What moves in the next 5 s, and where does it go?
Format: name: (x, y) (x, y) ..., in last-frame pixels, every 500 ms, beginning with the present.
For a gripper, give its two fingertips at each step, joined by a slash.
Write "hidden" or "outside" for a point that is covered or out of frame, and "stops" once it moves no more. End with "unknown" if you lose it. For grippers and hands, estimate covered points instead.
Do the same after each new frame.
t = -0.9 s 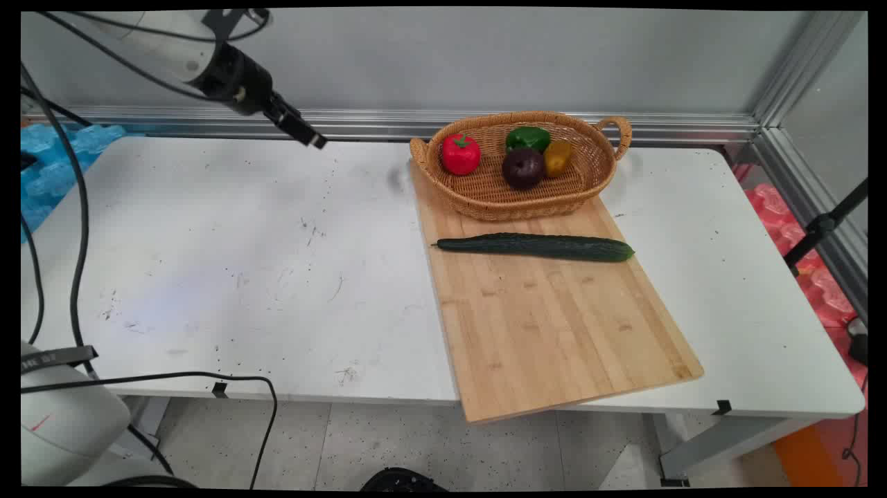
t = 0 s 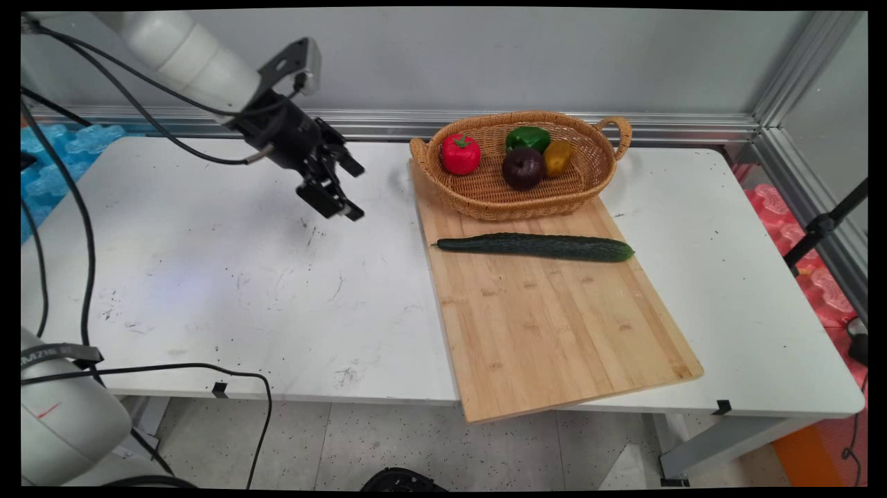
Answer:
black robot gripper: (358, 217)/(359, 172) (403, 233)/(404, 187) (442, 243)/(450, 199) (475, 251)/(484, 205) (510, 256)/(513, 209) (531, 263)/(530, 215) (546, 268)/(543, 220) (555, 275)/(551, 226) (557, 278)/(553, 231) (556, 272)/(553, 249) (556, 261)/(554, 241)

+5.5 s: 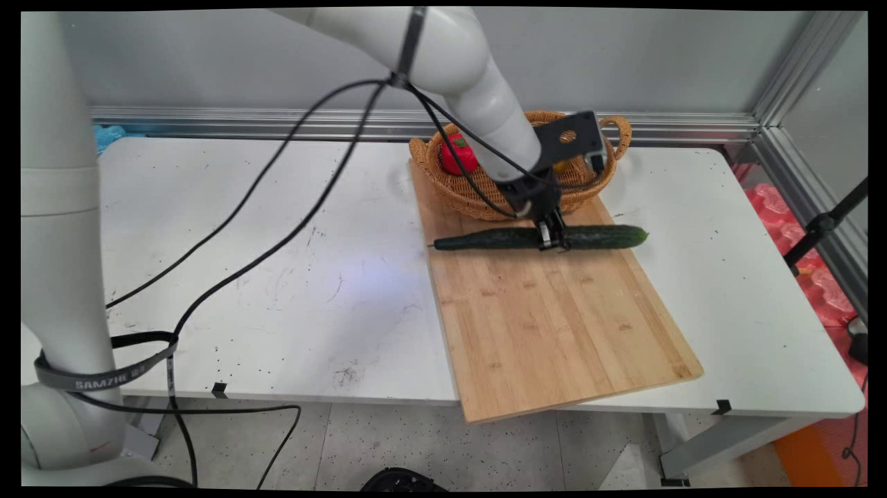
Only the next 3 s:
green cucumber: (543, 238) (532, 202) (513, 157) (506, 134) (513, 146) (519, 158) (524, 167)
black robot gripper: (556, 249)/(554, 230) (542, 211)/(542, 193) (522, 167)/(523, 149) (518, 145)/(517, 125) (526, 155)/(524, 137) (535, 165)/(531, 148) (542, 173)/(536, 156)

